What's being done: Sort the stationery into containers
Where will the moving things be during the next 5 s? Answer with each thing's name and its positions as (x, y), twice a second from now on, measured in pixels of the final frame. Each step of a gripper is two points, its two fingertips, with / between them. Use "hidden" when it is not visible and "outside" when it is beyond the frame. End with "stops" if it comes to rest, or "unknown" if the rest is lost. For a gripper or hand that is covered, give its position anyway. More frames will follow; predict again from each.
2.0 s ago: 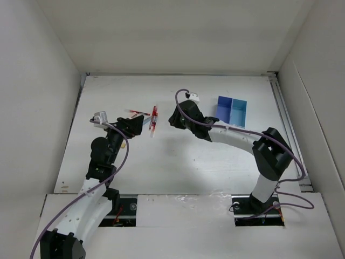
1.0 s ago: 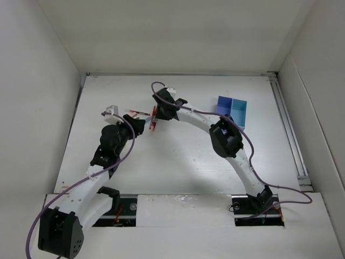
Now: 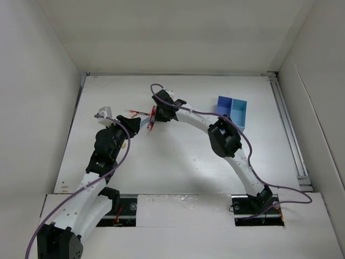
orange-red pen: (152, 122) (152, 122) (153, 122) (159, 122) (163, 123) (183, 115) (223, 104) (226, 113) stops
right gripper: (154, 118)/(159, 121) (153, 118)/(158, 120) (152, 119)/(156, 120) (157, 120)/(160, 121) (161, 122)/(165, 123) (181, 112)/(185, 114) (221, 102)/(224, 104) (222, 110)/(227, 112) (217, 108)/(225, 111) (195, 110)/(204, 113) (158, 115)/(164, 117)

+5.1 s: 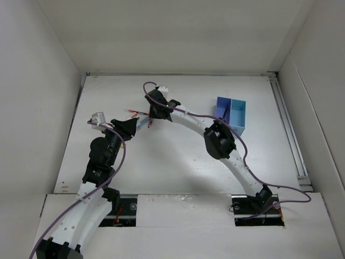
red pen with clear cap: (151, 116) (151, 116) (151, 115) (151, 115) (152, 115) (152, 115) (156, 115) (160, 115) (164, 116) (194, 111) (222, 104)
right gripper: (149, 116)/(155, 118) (149, 116)/(155, 118) (149, 115)/(154, 117) (149, 114)/(154, 115) (150, 114)/(154, 116) (150, 114)/(154, 116) (153, 114)/(157, 115) (157, 113)/(161, 114) (162, 117)/(166, 118) (192, 111)/(196, 112) (219, 102)/(223, 104)

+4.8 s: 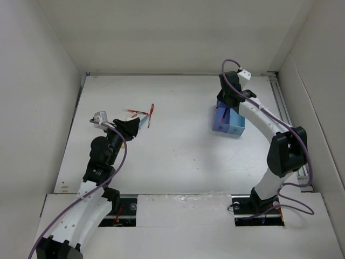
red pen with clear cap: (222, 101) (222, 107) (222, 112) (219, 114) (218, 114) (218, 114) (218, 114) (218, 114) (218, 114) hidden (218, 114)
red-capped pen: (150, 116) (150, 116) (150, 116) (150, 116) (150, 116) (150, 116) (150, 116) (152, 116) (165, 121) (202, 113) (221, 111)
right gripper: (219, 99)/(223, 102) (220, 106)/(224, 108) (218, 109)/(225, 111) (214, 109)/(223, 112) (176, 110)/(183, 113) (153, 115)/(160, 117) (148, 119)/(153, 121) (150, 121)/(154, 122) (163, 127)/(167, 128) (196, 116)/(200, 118) (218, 111)/(221, 114)

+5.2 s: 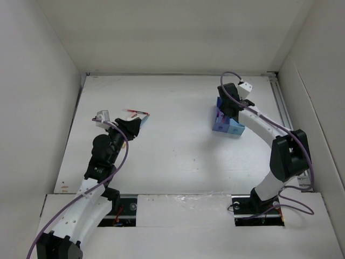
left gripper: (116, 119)/(141, 118) (116, 119)/(141, 118) (117, 118)/(140, 118) (123, 118)/(138, 122) (128, 118)/(136, 122) (125, 118)/(133, 112) (123, 118)/(133, 108) (124, 115)/(133, 106) (126, 112)/(133, 103) (129, 109)/(135, 103) (136, 107)/(140, 101)
right gripper: (222, 112)/(226, 114) (217, 113)/(224, 117) (205, 114)/(212, 119) (189, 122)/(197, 126) (181, 130)/(190, 133) stops

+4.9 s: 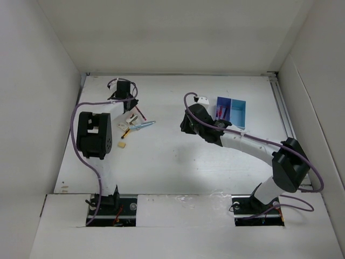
red pen with dark barrel: (139, 111) (158, 109) (172, 119) (178, 125) (182, 124) (189, 119) hidden hidden hidden hidden hidden
left gripper: (133, 107)/(137, 102) (153, 102)/(156, 98) (170, 110)/(172, 106) (177, 115)/(179, 112) (170, 104)/(183, 113) (159, 100)/(179, 111) (153, 106)/(170, 115) (147, 113)/(161, 120) (141, 119)/(152, 124) (135, 126)/(143, 128) (123, 137)/(131, 137)
right gripper: (181, 131)/(190, 134) (179, 126)/(186, 132) (179, 123)/(186, 130) (177, 127)/(184, 131) (179, 126)/(184, 129) (186, 121)/(190, 124) (188, 122)/(191, 125) (189, 122)/(193, 127) (191, 122)/(194, 128) stops

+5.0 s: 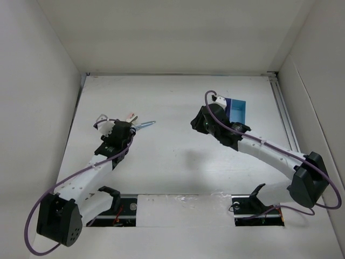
small yellow eraser: hidden hidden hidden hidden (128, 141) hidden hidden hidden hidden (153, 132) hidden
left gripper: (123, 137)/(132, 137) (120, 142)/(129, 140) (117, 147)/(126, 144) (117, 149)/(126, 145) (123, 145)/(129, 140) (129, 144)/(134, 140) (134, 140)/(138, 136) (137, 138)/(140, 135) (141, 135)/(144, 131) (150, 133)/(154, 129) (156, 133)/(159, 129)
right gripper: (191, 123)/(195, 129) (189, 124)/(193, 131) (187, 126)/(192, 133) (187, 127)/(191, 134) (182, 129)/(187, 135) (178, 132)/(184, 137) (176, 133)/(182, 139) (175, 133)/(181, 138) (172, 134)/(179, 139) (161, 137)/(169, 142) (157, 136)/(163, 139)

